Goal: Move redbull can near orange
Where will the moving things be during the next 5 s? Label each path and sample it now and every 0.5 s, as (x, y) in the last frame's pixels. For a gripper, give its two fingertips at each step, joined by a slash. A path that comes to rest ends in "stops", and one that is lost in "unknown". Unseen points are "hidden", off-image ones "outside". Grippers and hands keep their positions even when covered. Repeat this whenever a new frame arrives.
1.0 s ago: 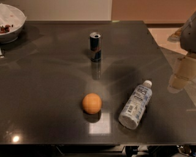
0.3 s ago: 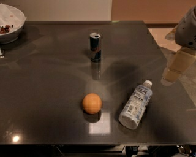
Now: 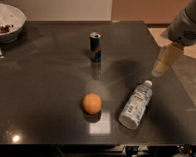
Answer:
Red Bull can: (96, 47) (96, 47) (96, 47) (96, 47) (96, 47) (96, 47) (96, 47) (97, 47) (97, 46) (98, 49) (100, 52)
robot gripper: (156, 74)/(161, 35) (141, 63)/(152, 31) (127, 56)/(139, 28) (115, 52)/(126, 27) (104, 51)/(116, 28) (99, 50)/(110, 27) (96, 48)/(106, 29) (95, 45)/(102, 31) (94, 43)/(99, 33) (96, 46)/(100, 35) (97, 49)/(101, 38)

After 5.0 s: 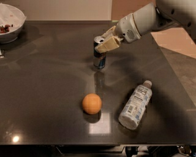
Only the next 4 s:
Red Bull can: (100, 52) (99, 59) (99, 66) (98, 70) (97, 74) (96, 77) (95, 80) (94, 81) (94, 81)
robot gripper: (97, 49)/(101, 38) (97, 57)/(100, 44) (97, 63)/(99, 49) (98, 68)/(98, 54) (96, 73)/(95, 58) (95, 76)/(93, 61) (94, 78)/(92, 63) (96, 83)/(91, 61) (104, 93)/(92, 52)

